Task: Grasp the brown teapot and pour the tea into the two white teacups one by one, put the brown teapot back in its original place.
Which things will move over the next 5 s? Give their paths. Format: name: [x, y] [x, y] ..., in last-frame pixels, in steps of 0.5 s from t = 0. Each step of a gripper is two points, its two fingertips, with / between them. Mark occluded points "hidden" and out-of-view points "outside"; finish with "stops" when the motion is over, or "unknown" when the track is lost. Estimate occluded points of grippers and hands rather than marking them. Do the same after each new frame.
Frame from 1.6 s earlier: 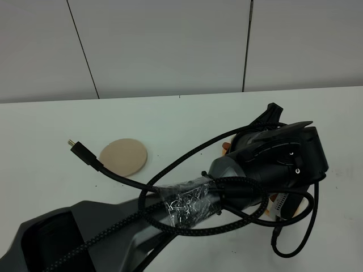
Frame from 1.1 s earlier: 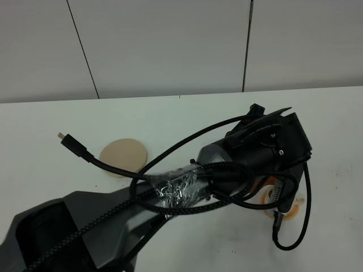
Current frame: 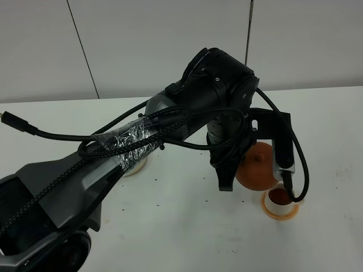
brown teapot: [256, 166] [252, 169] [247, 173] [204, 172] [160, 171] [116, 169] [108, 162] [105, 154] [112, 149] [121, 154] [119, 152]
black robot gripper: [229, 178]/[222, 171] [225, 181]/[218, 173] [222, 184]/[214, 176] [180, 184]/[171, 177] [138, 184]/[128, 177] [96, 184]/[85, 177] [93, 178]/[82, 173] [94, 172]/[84, 168] [104, 168]/[93, 165] [111, 174]/[100, 171] [111, 171]/[100, 168]

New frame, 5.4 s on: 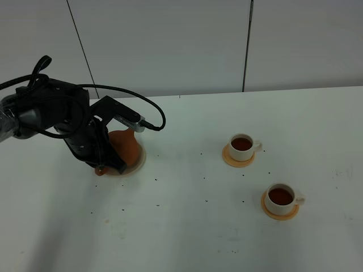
black robot gripper: [109, 169]/[99, 167] [112, 170]/[98, 166] [114, 170]/[97, 166] [115, 170]/[96, 165] [117, 169]/[95, 165] [115, 162]/[92, 159] [100, 149]/[73, 146] [67, 144]/[26, 137] outside outside outside

